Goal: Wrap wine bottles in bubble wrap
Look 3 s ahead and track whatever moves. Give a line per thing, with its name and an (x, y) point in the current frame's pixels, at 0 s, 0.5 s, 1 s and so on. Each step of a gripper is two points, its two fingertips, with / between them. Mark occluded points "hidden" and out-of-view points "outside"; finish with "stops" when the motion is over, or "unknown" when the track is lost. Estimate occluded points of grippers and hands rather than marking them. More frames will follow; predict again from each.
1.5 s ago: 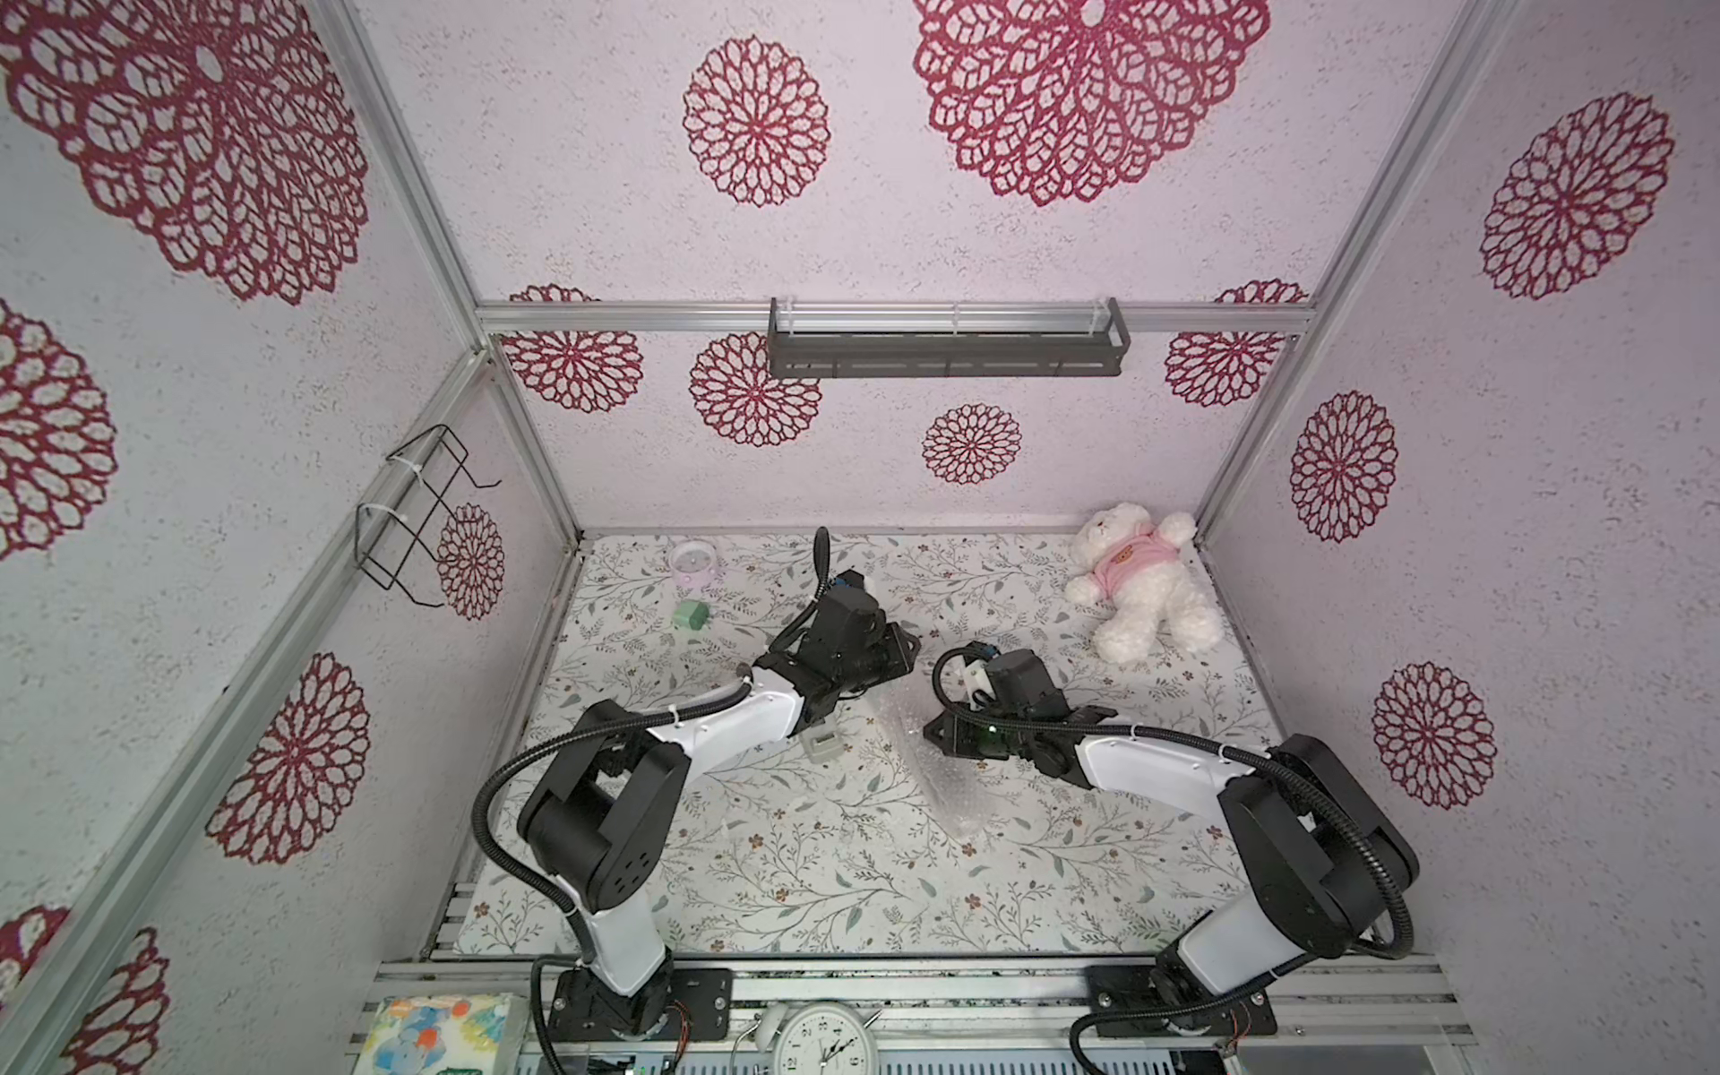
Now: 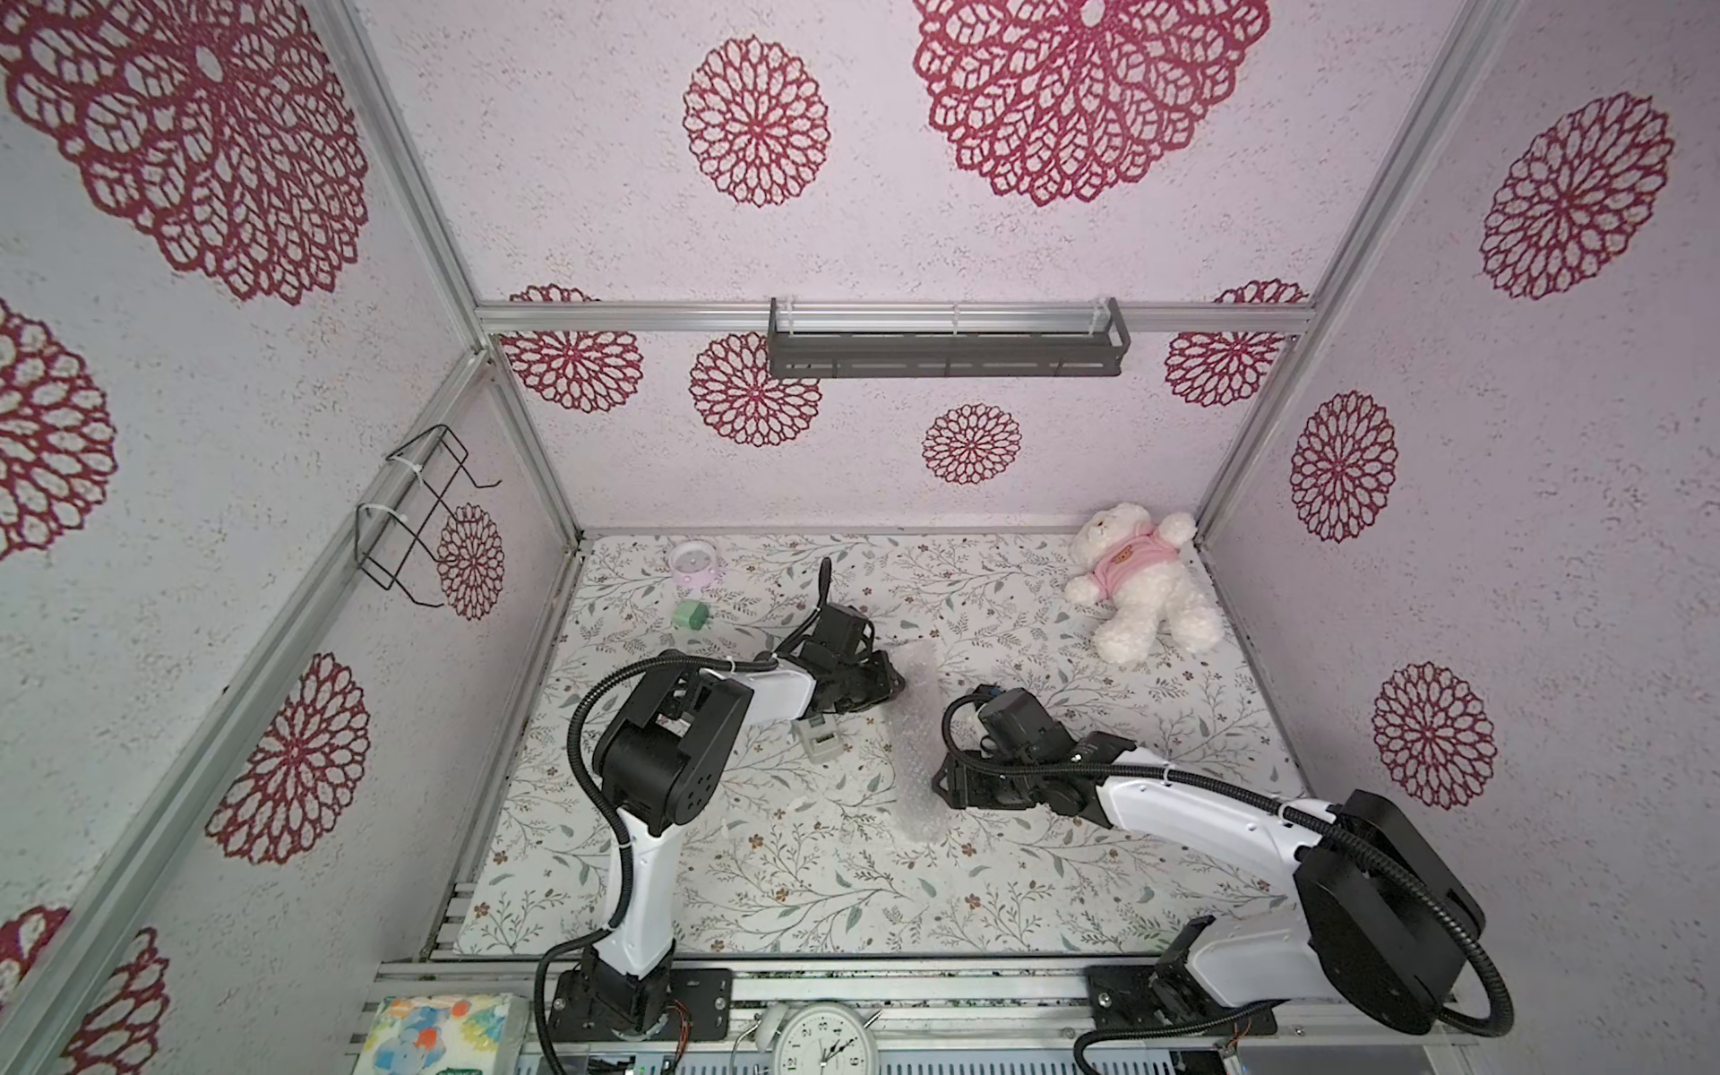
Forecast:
robot's left gripper: (890, 687)/(902, 682) (889, 665)/(912, 657) (867, 633)/(895, 629) (647, 623)/(719, 613) (593, 709)/(662, 692) (601, 679)/(668, 664) (596, 670)/(661, 656)
robot's right gripper: (934, 785)/(972, 786) (944, 759)/(985, 761) (976, 719)/(1026, 717) (1089, 685)/(1171, 689) (1097, 713)/(1171, 717) (1110, 690)/(1182, 697) (1109, 679)/(1181, 687)

